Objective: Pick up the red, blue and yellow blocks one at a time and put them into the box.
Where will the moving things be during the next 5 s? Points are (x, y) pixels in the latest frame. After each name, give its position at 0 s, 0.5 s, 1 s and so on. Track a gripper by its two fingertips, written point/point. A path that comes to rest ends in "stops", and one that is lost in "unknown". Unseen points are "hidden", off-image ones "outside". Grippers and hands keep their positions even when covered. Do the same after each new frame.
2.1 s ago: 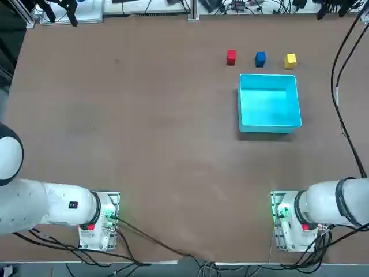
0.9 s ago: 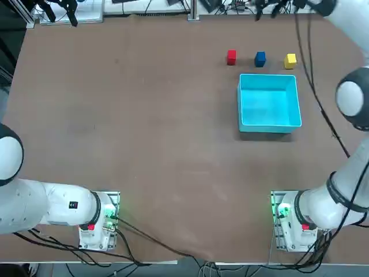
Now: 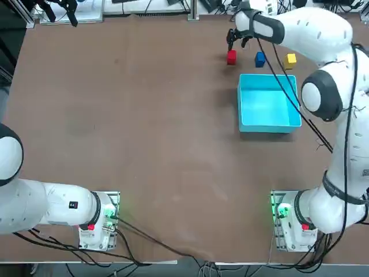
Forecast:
red block: (231, 57) (231, 57) (231, 57) (231, 57) (231, 57) (232, 56) (236, 43) (247, 52) (255, 81) (256, 104) (255, 110)
right gripper: (229, 50)/(243, 47) (227, 53)/(241, 51) (226, 56)/(239, 55) (225, 55)/(239, 56) (225, 56)/(238, 57) (226, 55)/(237, 57) (231, 42)/(243, 44) (240, 51)/(254, 53) (249, 80)/(262, 82) (249, 103)/(262, 104) (249, 110)/(261, 111)

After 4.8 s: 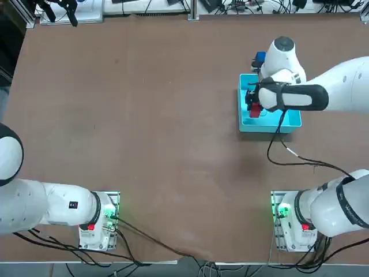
blue block: (260, 59) (260, 59) (260, 59) (260, 59) (260, 59) (260, 59) (260, 59) (260, 59) (260, 59) (261, 58) (266, 67)
right gripper: (248, 110)/(261, 110) (249, 111)/(262, 111) (251, 99)/(265, 99) (255, 80)/(271, 80) (258, 53)/(273, 53) (254, 49)/(268, 49) (254, 53)/(268, 50) (256, 56)/(269, 53) (256, 60)/(268, 58) (256, 62)/(267, 58) (261, 71)/(272, 67)

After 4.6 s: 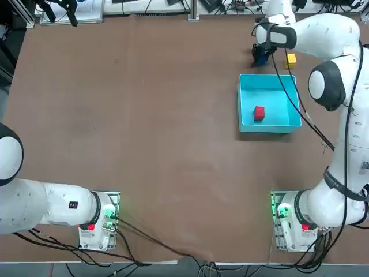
blue block: (262, 58) (268, 70) (273, 82) (276, 95) (272, 104) (270, 105) (267, 107) (265, 109) stops
right gripper: (256, 62)/(267, 58) (262, 74)/(273, 70) (268, 86)/(280, 82) (270, 99)/(283, 95) (266, 108)/(277, 104) (264, 109)/(276, 106) (262, 106)/(274, 104) (259, 104)/(273, 102) (269, 83)/(284, 81) (282, 61)/(297, 57) (290, 54)/(304, 51)

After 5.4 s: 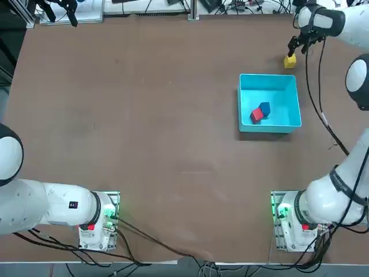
yellow block: (290, 61) (290, 61) (290, 61) (290, 61) (290, 55) (290, 55) (290, 70) (291, 93) (289, 102) (288, 106) (279, 107)
right gripper: (289, 57)/(303, 53) (288, 58)/(301, 55) (285, 62)/(298, 58) (284, 63)/(297, 59) (285, 56)/(297, 52) (285, 54)/(298, 50) (284, 70)/(298, 66) (285, 93)/(299, 89) (283, 102)/(296, 98) (282, 106)/(295, 103) (281, 108)/(295, 105)

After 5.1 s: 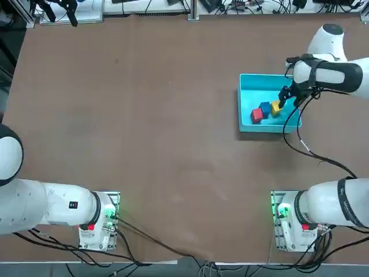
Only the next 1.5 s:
right gripper: (280, 108)/(296, 106) (287, 76)/(303, 73) (301, 42)/(320, 39) (313, 20)/(334, 18)

